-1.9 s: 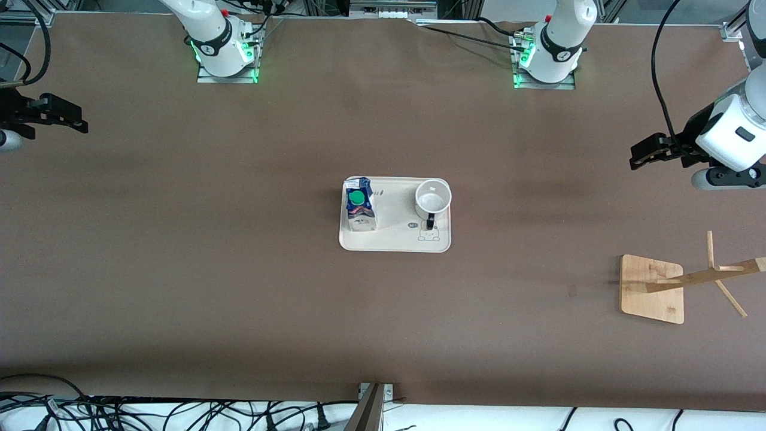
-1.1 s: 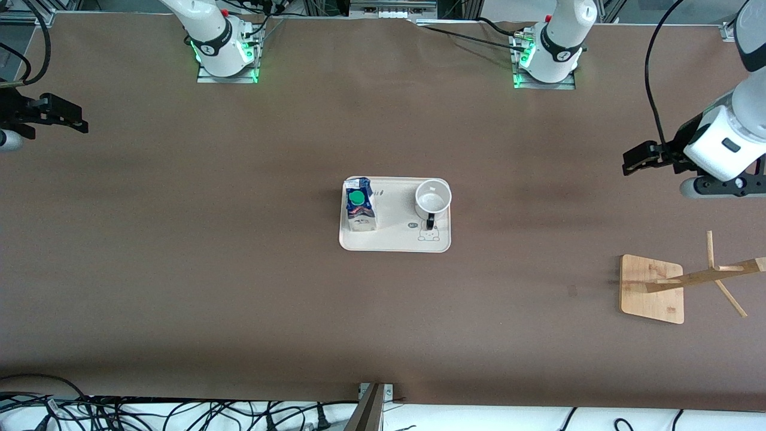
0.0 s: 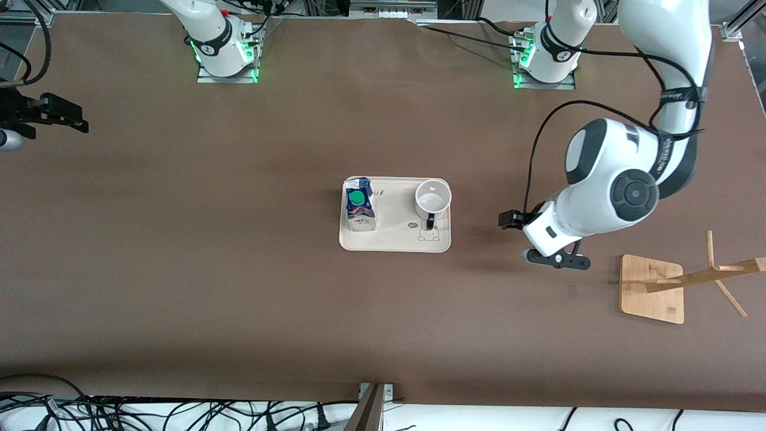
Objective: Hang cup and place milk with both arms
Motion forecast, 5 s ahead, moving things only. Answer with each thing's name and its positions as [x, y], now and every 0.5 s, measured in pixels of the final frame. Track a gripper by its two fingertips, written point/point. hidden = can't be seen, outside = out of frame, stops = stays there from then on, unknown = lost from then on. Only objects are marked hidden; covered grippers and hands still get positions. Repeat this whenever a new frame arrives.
robot's left gripper: [503, 225]/[539, 231] [458, 223]/[492, 228] [434, 213]/[468, 214] [411, 199]/[445, 198] [394, 183]/[427, 182] [402, 183]/[434, 183] [406, 189]/[438, 188] [397, 189]/[428, 190] [392, 184]/[422, 186] [405, 187]/[413, 187] [414, 186]/[416, 187]

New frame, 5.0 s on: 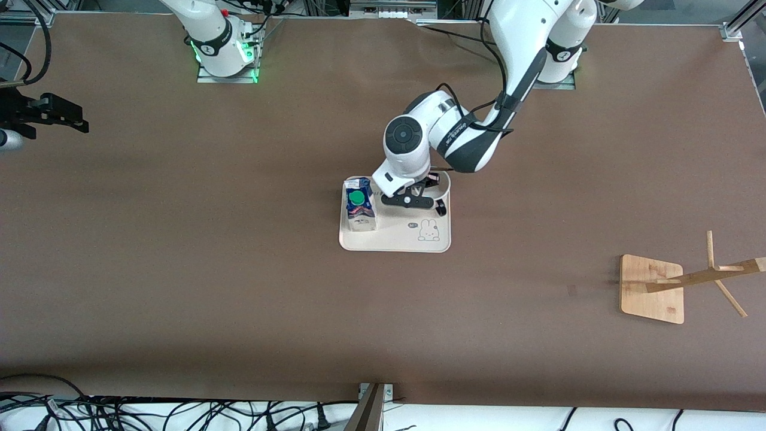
white smiley mug: [434, 189] [451, 177] [540, 197] [637, 236] [665, 258] [673, 258] [680, 255] [683, 253] [685, 254] [689, 257] [696, 262]
robot's left gripper: [414, 186]/[416, 186] [424, 176]/[426, 176] [516, 186]/[518, 186] [609, 220]/[612, 221] [635, 249]/[638, 250] [653, 243]/[656, 244] [653, 244]/[655, 244] [655, 246]/[658, 246] [656, 248]/[659, 249] [659, 250]/[662, 251] [676, 250]/[678, 250]

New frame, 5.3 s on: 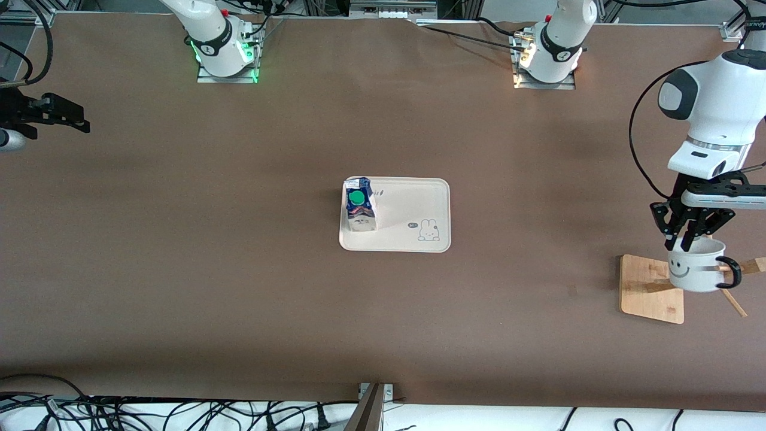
blue and white milk carton: [360, 205] [360, 205] [360, 205] [360, 205] [360, 205] [360, 205] [360, 205] [361, 207] [355, 205] [303, 196] [212, 198]
robot's left gripper: [670, 249]/[684, 250] [649, 241]/[695, 244] [634, 215]/[677, 217] [638, 184]/[679, 188] [603, 169]/[649, 172] [602, 167]/[647, 170] [623, 153]/[671, 157] [622, 145]/[671, 149] [623, 142]/[672, 149] [632, 141]/[682, 151] [652, 129]/[703, 134]
robot's right gripper: [37, 134]/[86, 128] [38, 134]/[86, 128] [123, 145]/[165, 131] [220, 174]/[257, 163] [308, 178]/[345, 174] [331, 197]/[366, 192] [337, 207]/[371, 203] [344, 203]/[376, 199] [355, 201]/[367, 199] [295, 185]/[308, 184] [184, 196]/[195, 194]

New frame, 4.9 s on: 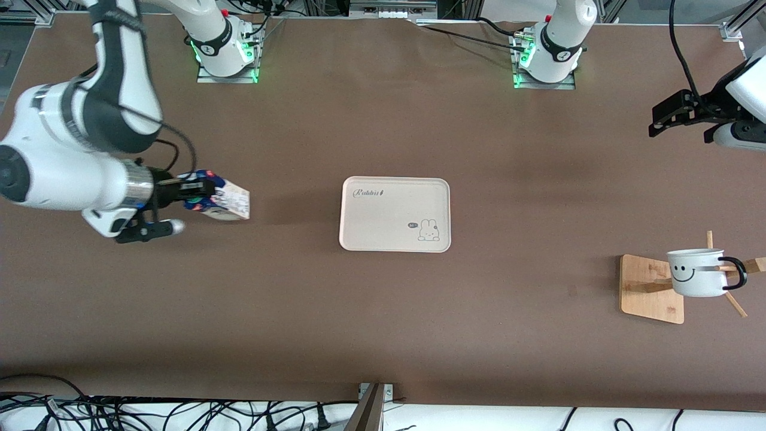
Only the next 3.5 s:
blue and white milk carton: [219, 198] [187, 199] [193, 203] stops
robot's left gripper: [651, 133]/[702, 139] [657, 130]/[708, 135] [645, 124]/[696, 131] [643, 123]/[694, 130] [647, 125]/[697, 130] [640, 138]/[689, 143] [639, 141]/[688, 147] [636, 144]/[686, 150]
robot's right gripper: [203, 195]/[214, 193] [167, 198]/[177, 197] [175, 203]/[186, 202] [172, 200]/[200, 196] [159, 201]/[191, 194] [92, 177]/[135, 167] [73, 142]/[121, 130] [71, 138]/[118, 129]

